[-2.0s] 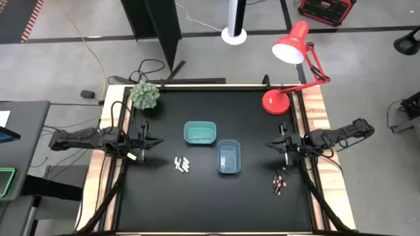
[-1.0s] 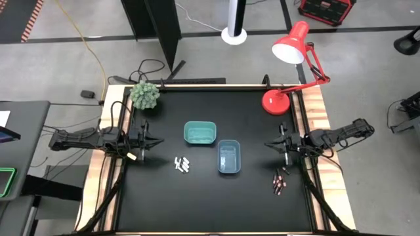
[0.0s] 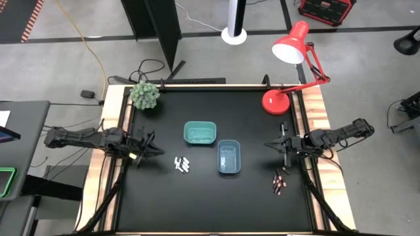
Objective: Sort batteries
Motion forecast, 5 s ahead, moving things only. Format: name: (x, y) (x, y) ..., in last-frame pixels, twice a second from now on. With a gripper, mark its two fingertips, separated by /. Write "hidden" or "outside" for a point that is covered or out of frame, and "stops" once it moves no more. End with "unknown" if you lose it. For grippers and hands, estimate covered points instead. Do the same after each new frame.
left gripper: (165, 152)/(165, 153) (171, 154)/(168, 164) (175, 159)/(171, 168) (177, 160)/(172, 167) (178, 160)/(172, 166) stops
right gripper: (264, 144)/(264, 145) (272, 135)/(272, 136) (280, 127)/(279, 128) (280, 123)/(279, 124) (280, 119)/(279, 121) stops

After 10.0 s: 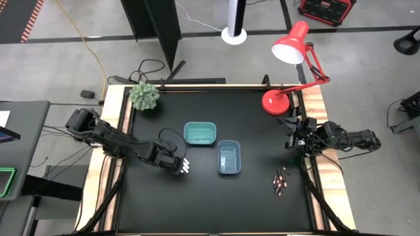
white battery: hidden (178, 159) hidden hidden hidden hidden (204, 138) (207, 138) stops
left gripper: (177, 161)/(175, 161) (179, 159)/(177, 159) (189, 138)/(188, 140) (192, 135)/(191, 137) (194, 136)/(191, 139) (194, 136)/(191, 140) (188, 146)/(185, 152) (179, 165)/(174, 169) stops

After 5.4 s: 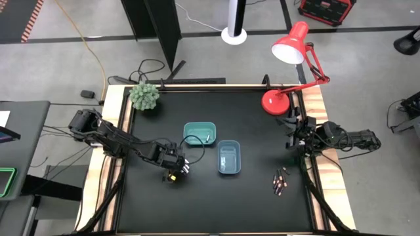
white battery: hidden hidden hidden hidden hidden (180, 162) hidden hidden hidden (192, 139) (192, 139)
left gripper: (179, 166)/(174, 167) (179, 166)/(174, 167) (179, 166)/(175, 167) (178, 166)/(175, 167) (178, 165)/(176, 166) (181, 161)/(178, 163) (189, 143)/(187, 145) (192, 137)/(190, 139) (194, 135)/(190, 140) (191, 138)/(186, 143) (187, 151)/(182, 156)

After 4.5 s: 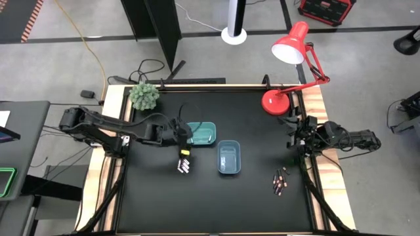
left gripper: (191, 138)/(186, 143) (187, 151)/(182, 156) (184, 165)/(179, 169) (183, 167)/(178, 172) stops
right gripper: (278, 117)/(277, 118) (275, 116)/(274, 121) (273, 116)/(271, 123) stops

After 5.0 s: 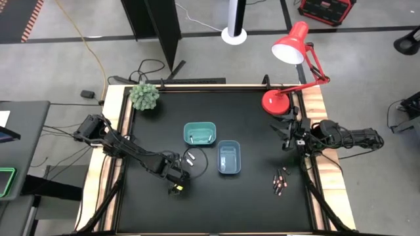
left gripper: (182, 169)/(180, 171) (183, 168)/(181, 170) (190, 153)/(188, 155) (194, 140)/(191, 144) (194, 134)/(191, 139) (187, 146)/(182, 150) (181, 159)/(175, 161) (181, 162)/(175, 162) stops

